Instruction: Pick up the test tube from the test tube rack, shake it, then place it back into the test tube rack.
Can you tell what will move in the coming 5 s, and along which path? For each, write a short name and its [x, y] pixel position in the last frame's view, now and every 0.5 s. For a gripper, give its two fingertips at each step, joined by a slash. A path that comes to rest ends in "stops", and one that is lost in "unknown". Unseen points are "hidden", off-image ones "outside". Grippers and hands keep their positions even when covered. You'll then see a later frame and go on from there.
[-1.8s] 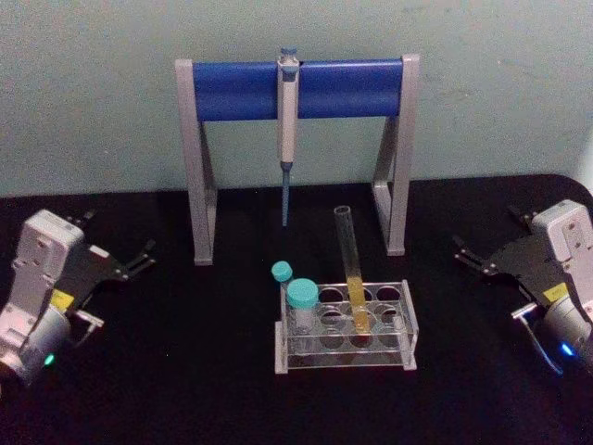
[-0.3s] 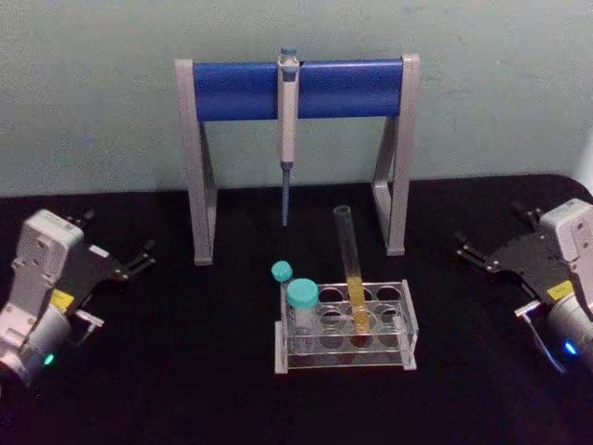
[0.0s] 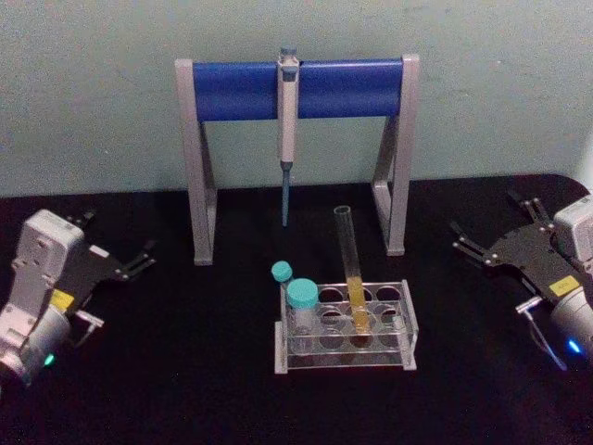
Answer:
glass test tube with yellow liquid: [353, 272] [353, 272] [353, 272] [353, 272] [353, 272] [353, 272] [353, 272] [353, 272] [353, 271] [355, 269] [360, 256]
robot's right gripper: [458, 225]/[512, 194] [406, 225]/[456, 187] [353, 239]/[396, 198] [333, 243]/[373, 205] [323, 251]/[362, 215] [325, 247]/[365, 213] [325, 247]/[366, 213] [329, 243]/[360, 216] [340, 235]/[352, 224] [342, 234]/[351, 226] [347, 223]/[357, 215]

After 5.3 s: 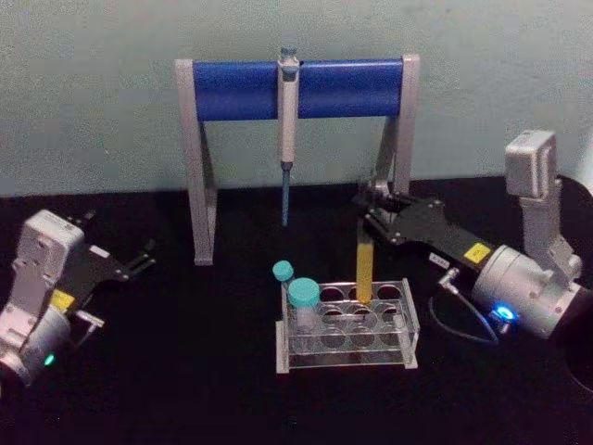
glass test tube with yellow liquid: [366, 240] [389, 194] [386, 187] [394, 186] [420, 193] [446, 199] [452, 207] [445, 214] [439, 221] [428, 228] [414, 233]
robot's right gripper: [359, 199]/[370, 191] [389, 158]/[400, 150] [396, 158]/[408, 149] [367, 152]/[378, 143] [381, 194]/[389, 184] [442, 194]/[453, 184] [418, 151]/[431, 141] [380, 167]/[389, 159] [419, 192]/[428, 184] [420, 162]/[432, 153] [369, 163]/[379, 155]

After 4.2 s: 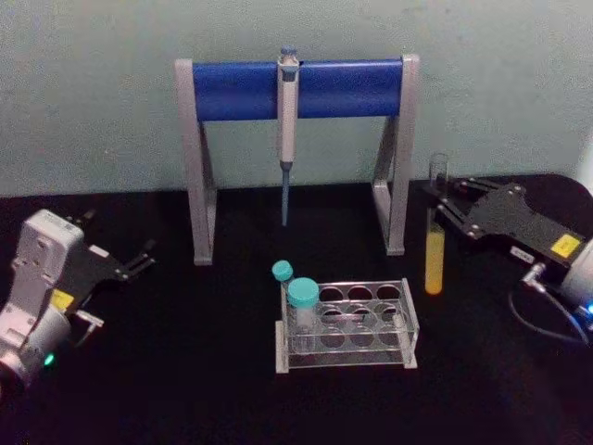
glass test tube with yellow liquid: [436, 224] [422, 230] [409, 236] [406, 232] [403, 206] [385, 209] [377, 224] [369, 235] [362, 244] [358, 253] [354, 261]
robot's right gripper: [429, 188]/[440, 179] [400, 153]/[412, 145] [364, 177]/[373, 168] [399, 197]/[409, 187] [402, 161]/[414, 152] [381, 173]/[392, 163] [380, 188]/[390, 179] [366, 201]/[375, 192] [358, 207]/[368, 199] [349, 219]/[358, 210] [344, 227]/[353, 218]

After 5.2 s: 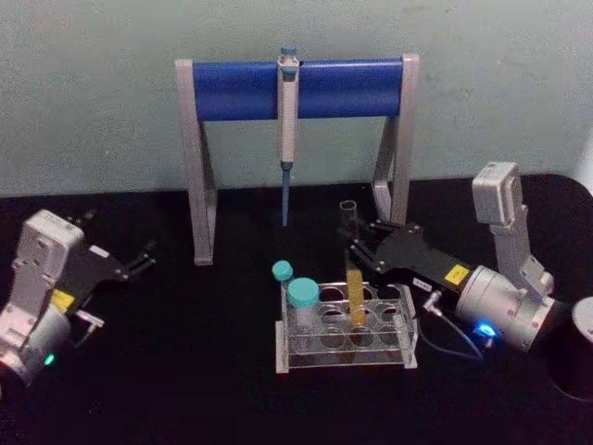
robot's right gripper: [344, 229]/[353, 220] [342, 234]/[352, 225] [343, 237]/[352, 229] [343, 236]/[353, 228] [339, 239]/[354, 225] [330, 247]/[362, 217] [328, 249]/[365, 213] [368, 190]/[417, 158] [429, 222]/[484, 205] [432, 246]/[485, 231] [431, 243]/[484, 228]

